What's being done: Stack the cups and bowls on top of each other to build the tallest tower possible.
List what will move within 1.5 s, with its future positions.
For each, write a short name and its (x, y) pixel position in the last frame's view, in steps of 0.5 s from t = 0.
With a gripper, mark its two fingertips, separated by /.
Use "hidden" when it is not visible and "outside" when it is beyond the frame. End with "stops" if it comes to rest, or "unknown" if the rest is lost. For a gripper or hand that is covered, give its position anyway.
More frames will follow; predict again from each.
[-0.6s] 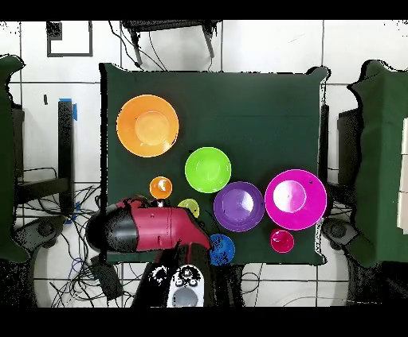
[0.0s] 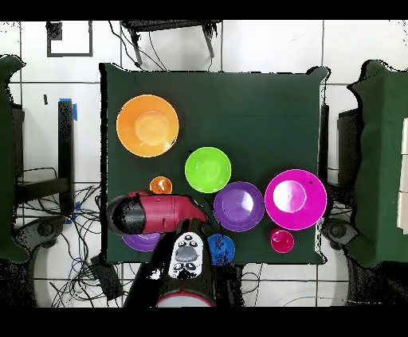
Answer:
gripper: (152, 197)/(164, 197) (154, 188)/(166, 189) (160, 170)/(172, 171) (168, 159)/(180, 160)

